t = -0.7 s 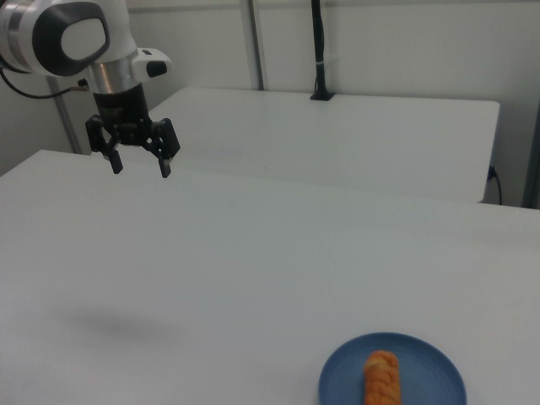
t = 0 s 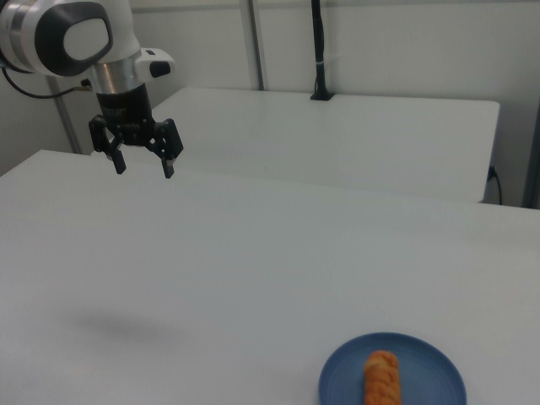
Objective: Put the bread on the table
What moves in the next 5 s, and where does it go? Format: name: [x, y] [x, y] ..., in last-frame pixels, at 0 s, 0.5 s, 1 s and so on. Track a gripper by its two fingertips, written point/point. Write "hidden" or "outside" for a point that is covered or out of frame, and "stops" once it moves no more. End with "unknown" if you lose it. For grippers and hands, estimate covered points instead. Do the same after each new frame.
golden bread loaf: [382, 382] [382, 382] [382, 382] [382, 382] [382, 382] [382, 382] [382, 383] [382, 384] [353, 358] [288, 296] [223, 235]
gripper: [169, 177]/[125, 173] [173, 178]/[129, 174] [219, 197]/[174, 191] [327, 230]/[275, 226] [397, 309]/[339, 307] [409, 360]/[353, 359] [404, 383]/[355, 382] [396, 390]/[371, 390] [397, 382]/[376, 383] [370, 311]/[348, 313] [240, 231]/[219, 231]

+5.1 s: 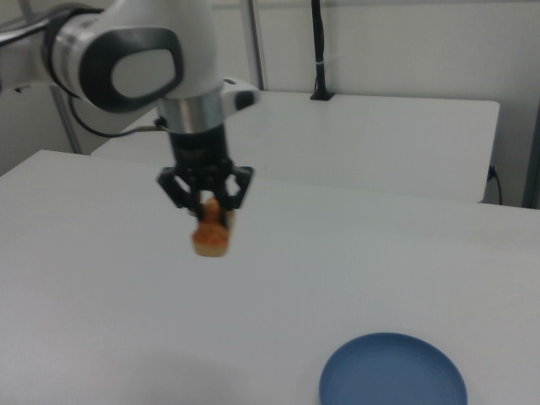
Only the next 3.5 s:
golden bread loaf: [213, 226] [154, 246] [110, 267] [114, 289] [116, 307] stops
gripper: [224, 228]/[203, 228] [147, 239]/[126, 237] [124, 276]/[104, 275] [133, 298]/[114, 298] [139, 296]/[107, 296] [141, 262]/[102, 261] [124, 192]/[87, 182] [125, 165]/[88, 154]

